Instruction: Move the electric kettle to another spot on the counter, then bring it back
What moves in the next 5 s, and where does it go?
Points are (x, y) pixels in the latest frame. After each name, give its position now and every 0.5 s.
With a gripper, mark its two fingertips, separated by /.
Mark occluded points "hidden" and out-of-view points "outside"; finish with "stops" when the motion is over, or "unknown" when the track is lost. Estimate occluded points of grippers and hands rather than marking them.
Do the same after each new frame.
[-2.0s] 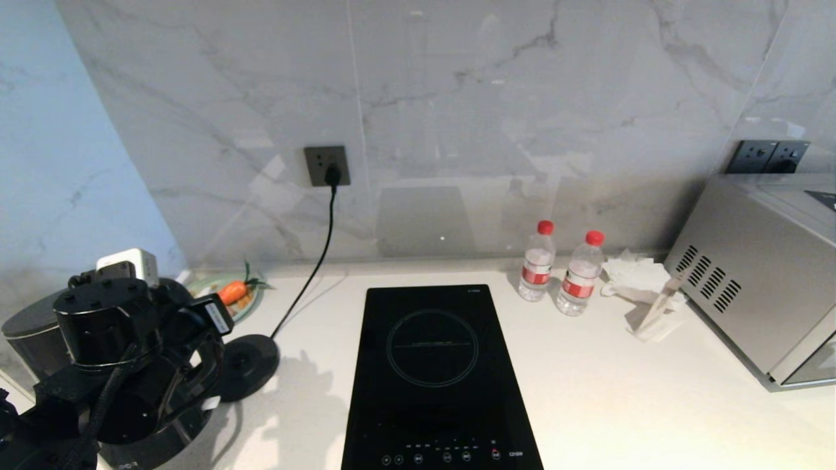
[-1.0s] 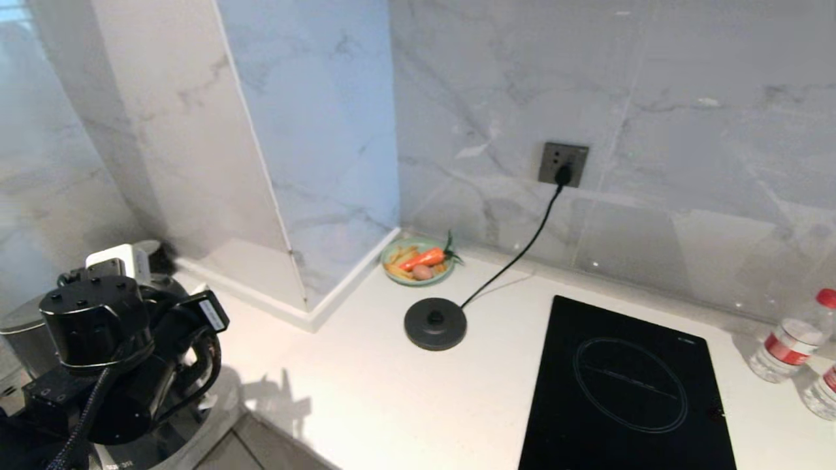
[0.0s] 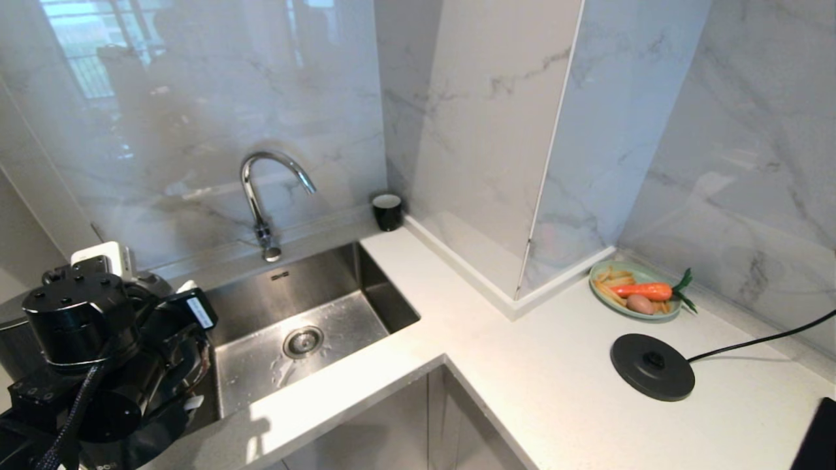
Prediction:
black electric kettle: (94, 379) (96, 372) (98, 365) (97, 363) (92, 370) (83, 381) (80, 386) (77, 391) (74, 396) stops
robot's left gripper: (173, 290)/(191, 284) (153, 289)/(171, 282) (144, 285)/(160, 279) (148, 288)/(164, 282) (149, 307)/(164, 301) (148, 324)/(163, 318) (138, 331)/(174, 317) (127, 342)/(183, 319) (122, 367)/(188, 341) (121, 364)/(189, 337) (129, 354)/(196, 326)

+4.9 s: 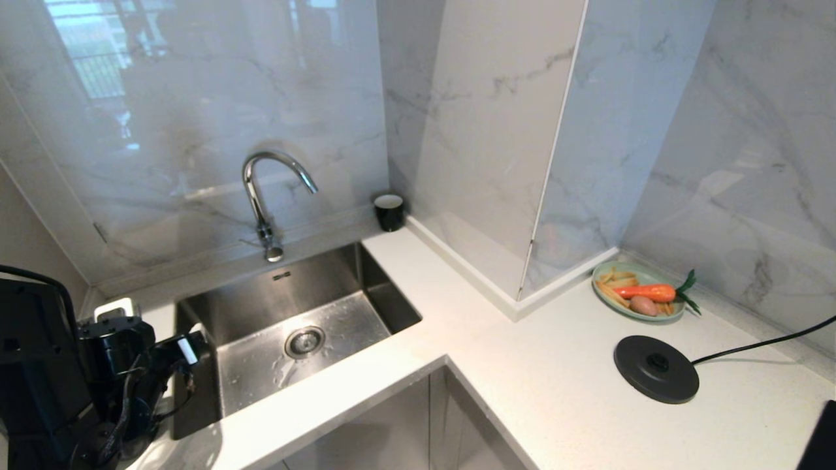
robot's left gripper: (130, 354)/(196, 326) (128, 363)/(195, 334) (133, 374)/(203, 345) (121, 383)/(195, 353) (107, 405)/(186, 372) (107, 378)/(191, 349) (111, 358)/(200, 339) (71, 359)/(170, 347) (66, 384)/(91, 382) outside outside

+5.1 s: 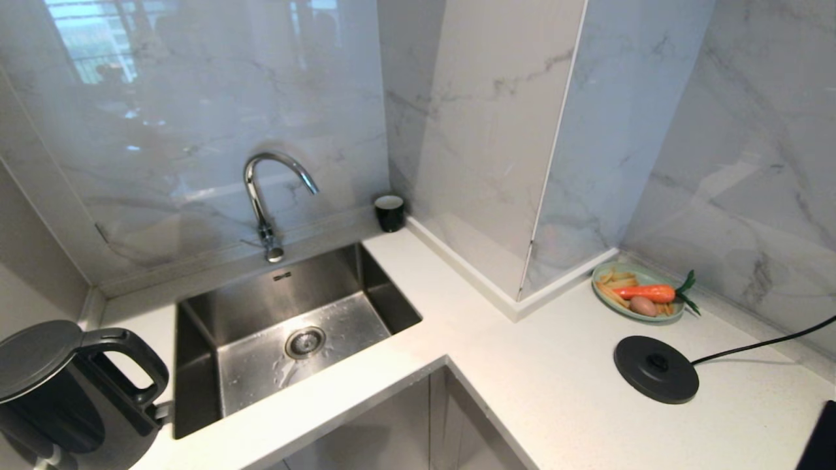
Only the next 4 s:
black electric kettle: (73, 397) (73, 397) (73, 397) (73, 397) (71, 400) (52, 426) (34, 453) (29, 460) (29, 460)

